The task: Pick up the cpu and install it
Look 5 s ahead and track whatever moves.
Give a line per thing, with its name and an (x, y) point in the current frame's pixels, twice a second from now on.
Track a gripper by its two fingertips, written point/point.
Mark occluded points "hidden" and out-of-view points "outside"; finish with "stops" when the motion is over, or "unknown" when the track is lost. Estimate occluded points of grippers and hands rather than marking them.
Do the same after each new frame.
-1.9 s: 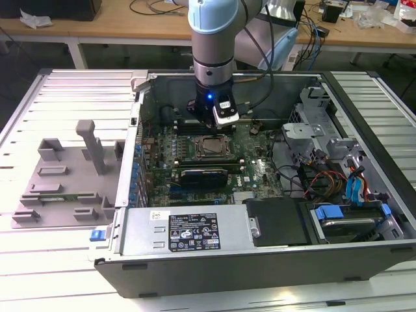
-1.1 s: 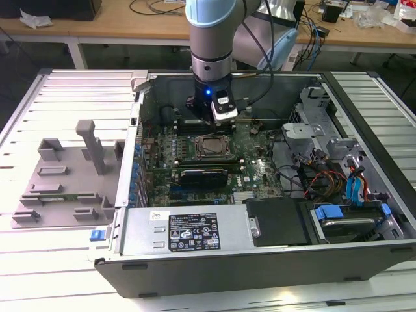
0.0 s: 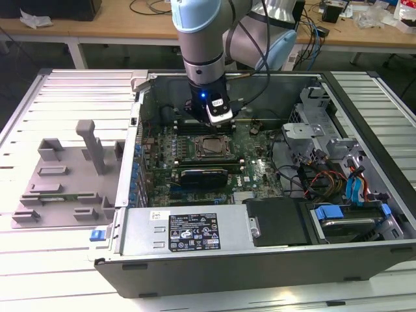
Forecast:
gripper: (215, 133)/(215, 133) (216, 133)/(216, 133) (217, 134)/(217, 134) (217, 134)/(217, 134) (217, 134)/(217, 134) (217, 136)/(217, 136) (218, 135)/(217, 135) (218, 132)/(218, 132) (219, 129)/(218, 129) (218, 133)/(218, 133) (218, 141)/(218, 141)

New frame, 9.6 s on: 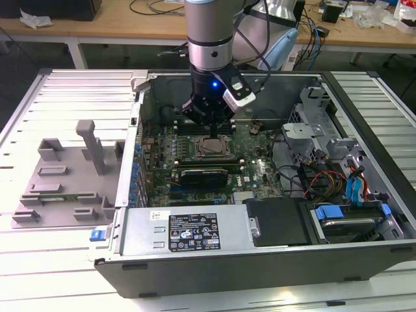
gripper: (214, 137)/(214, 137) (214, 137)/(214, 137) (214, 137)/(214, 137) (214, 139)/(214, 139) (215, 144)/(215, 144) (215, 149)/(215, 149) (214, 151)/(214, 151) (210, 151)/(210, 151) (210, 154)/(209, 154) (208, 155)/(207, 155) (207, 156)/(207, 156)

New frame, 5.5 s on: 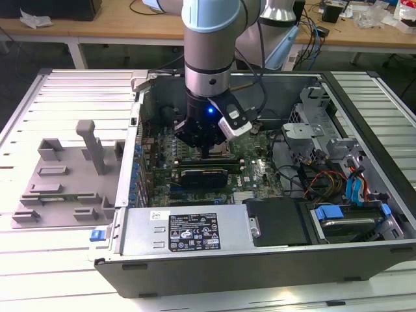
gripper: (206, 157)/(206, 157) (203, 157)/(203, 157) (201, 156)/(201, 156) (200, 155)/(200, 155) (201, 158)/(200, 158) (201, 160)/(201, 160) (201, 160)/(200, 160) (200, 159)/(199, 159) (199, 160)/(199, 160) (199, 157)/(198, 157) (197, 155)/(197, 155)

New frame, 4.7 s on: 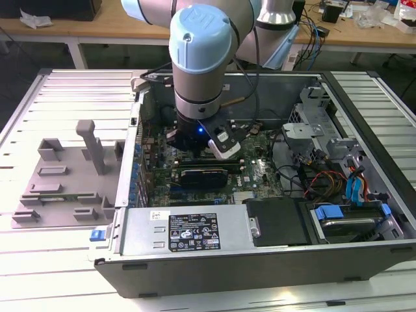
gripper: (198, 156)/(198, 156) (197, 153)/(197, 153) (198, 142)/(198, 143) (207, 142)/(207, 142) (211, 144)/(211, 144) (212, 147)/(212, 147) (207, 151)/(207, 151) (203, 155)/(203, 155) (202, 156)/(202, 156) (200, 158)/(200, 158) (200, 158)/(199, 158)

